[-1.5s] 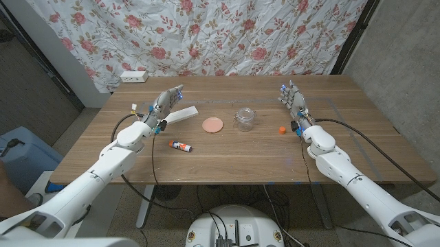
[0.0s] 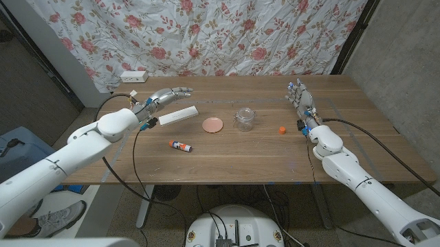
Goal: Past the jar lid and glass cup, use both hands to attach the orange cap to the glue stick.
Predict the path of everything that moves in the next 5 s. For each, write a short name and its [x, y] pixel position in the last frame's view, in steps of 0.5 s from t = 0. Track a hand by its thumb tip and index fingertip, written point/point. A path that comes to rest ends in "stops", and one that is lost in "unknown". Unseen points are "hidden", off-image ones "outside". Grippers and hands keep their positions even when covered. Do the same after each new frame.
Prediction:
left robot hand: [190, 95]/[192, 89] [188, 103]/[191, 95] [186, 111]/[190, 101] [183, 119]/[188, 108] [179, 127]/[188, 115] [178, 136]/[188, 123] [176, 143]/[188, 130] [173, 147]/[187, 134] [174, 151]/[188, 137] [175, 154]/[188, 140] [176, 155]/[186, 142]

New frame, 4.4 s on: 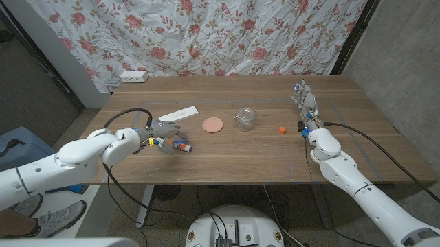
orange and white glue stick: [180, 146] [180, 146] [180, 146] [181, 146] [181, 146] [181, 145] [181, 145] [181, 145] [181, 141] [182, 137] [184, 135]
left robot hand: [175, 154]/[188, 140] [176, 155]/[187, 141] [178, 153]/[187, 142] [180, 152]/[187, 142] [181, 151]/[187, 143] [181, 150]/[186, 143] [181, 150]/[186, 143] [180, 150]/[185, 142] [180, 145]/[185, 139] [182, 142]/[185, 135] [184, 139]/[187, 132]

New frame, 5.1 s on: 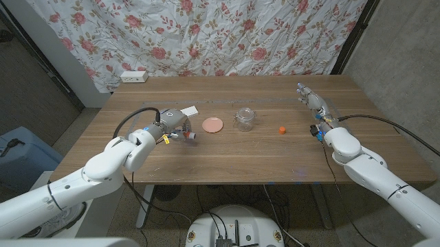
orange and white glue stick: [185, 134] [189, 132] [194, 129] [198, 127] [202, 125] [205, 125] [209, 123] [210, 123] [212, 123] stops
left robot hand: [184, 139]/[188, 131] [189, 136]/[192, 128] [194, 133]/[196, 126] [198, 130]/[200, 123] [201, 128]/[204, 121] [204, 127]/[206, 120] [207, 125]/[209, 119] [208, 125]/[211, 119] [210, 124]/[213, 118] stops
right robot hand: [304, 91]/[299, 84] [300, 95]/[295, 90] [294, 101]/[294, 94] [288, 106]/[293, 97] [287, 112]/[290, 99] [289, 118]/[288, 102] [287, 124]/[285, 107] [284, 130]/[282, 111] [283, 133]/[280, 116] [284, 134]/[279, 119] [284, 136]/[278, 122]

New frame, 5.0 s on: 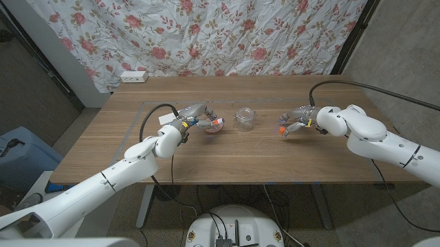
orange and white glue stick: [214, 123] [214, 124] [214, 125] [214, 126] [215, 127] [215, 129] [215, 129] [216, 130] [217, 130] stops
orange cap: [282, 130] [282, 130] [282, 130] [282, 130] [282, 130] [282, 130] [282, 130] [282, 128] [283, 125] [284, 122] [284, 119]
left robot hand: [212, 125]/[215, 119] [212, 126]/[216, 120] [212, 127]/[216, 120] [212, 129]/[216, 121] [212, 130]/[217, 123] [213, 130]/[217, 124] [213, 131]/[217, 124] [214, 131]/[218, 125] stops
right robot hand: [284, 136]/[278, 121] [283, 136]/[278, 123] [282, 136]/[278, 124] [281, 135]/[278, 125] [282, 135]/[279, 125] [283, 133]/[280, 126] [283, 133]/[280, 127] [283, 130]/[281, 125] [285, 127]/[282, 122] [286, 124]/[283, 119] [286, 121]/[284, 115]

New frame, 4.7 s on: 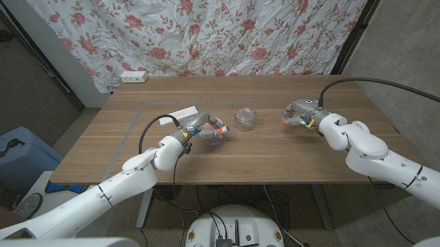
orange and white glue stick: [219, 132] [220, 132] [222, 131] [224, 129] [226, 128] [228, 126] [229, 125] [232, 123] [233, 122] stops
orange cap: [284, 121] [283, 117] [281, 114] [277, 110] [271, 108] [266, 107] [262, 108] [257, 108] [254, 109] [249, 110] [247, 110]
left robot hand: [215, 133]/[219, 127] [216, 134]/[221, 127] [218, 133]/[222, 126] [218, 131]/[224, 124] [220, 130]/[226, 123] [221, 129]/[228, 122] [222, 128]/[229, 120] [224, 127]/[231, 119] [225, 126]/[232, 118] stops
right robot hand: [287, 123]/[284, 117] [286, 119]/[284, 114] [284, 115]/[282, 110] [280, 112]/[278, 107] [275, 108]/[273, 104] [270, 108]/[268, 104] [266, 109]/[263, 104] [262, 109]/[259, 105] [258, 110]/[255, 105] [253, 112]/[250, 106] [250, 112]/[248, 107]

